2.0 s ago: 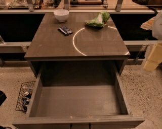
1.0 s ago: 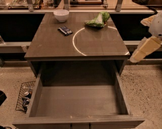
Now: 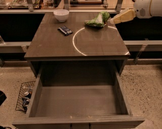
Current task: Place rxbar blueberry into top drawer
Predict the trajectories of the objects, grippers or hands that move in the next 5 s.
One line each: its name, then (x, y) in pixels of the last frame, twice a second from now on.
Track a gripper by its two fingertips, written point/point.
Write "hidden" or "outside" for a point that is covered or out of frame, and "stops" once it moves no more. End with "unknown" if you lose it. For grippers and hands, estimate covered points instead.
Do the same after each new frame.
robot gripper: (111, 22)/(131, 0) (103, 23)/(125, 2) (93, 23)/(115, 6) (84, 24)/(105, 9) (78, 25)/(97, 12) (73, 27)/(91, 14) (67, 27)/(85, 16) (62, 30)/(80, 19) (59, 32)/(78, 22) (57, 35)/(76, 25) (57, 35)/(74, 25)

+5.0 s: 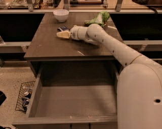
dark blue rxbar snack bar: (65, 31) (63, 31) (59, 32) stops
robot gripper: (57, 35)/(74, 25) (59, 33)/(69, 27) (58, 34)/(63, 29) stops

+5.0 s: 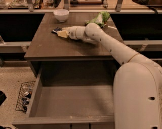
dark blue rxbar snack bar: (58, 31) (57, 28) (52, 19) (56, 14) (58, 17) (59, 25) (63, 39) (70, 41) (71, 49) (71, 63) (71, 89)
robot gripper: (57, 33)/(62, 29) (55, 29)/(60, 24) (49, 19)/(54, 13) (54, 13)/(58, 8) (56, 16)/(61, 10) (58, 26)/(63, 19) (62, 41)/(67, 33) (69, 43)/(75, 35) (70, 52)/(75, 44) (71, 67)/(76, 58) (72, 94)/(75, 85)

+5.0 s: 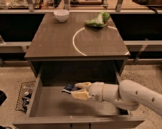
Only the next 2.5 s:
dark blue rxbar snack bar: (71, 89) (67, 93) (63, 90) (64, 91) (64, 91) (64, 92)
robot gripper: (72, 94)/(75, 85) (67, 96)/(71, 89) (63, 92)/(66, 85) (62, 92)/(66, 84) (61, 92)/(66, 84) (60, 92)/(66, 84)

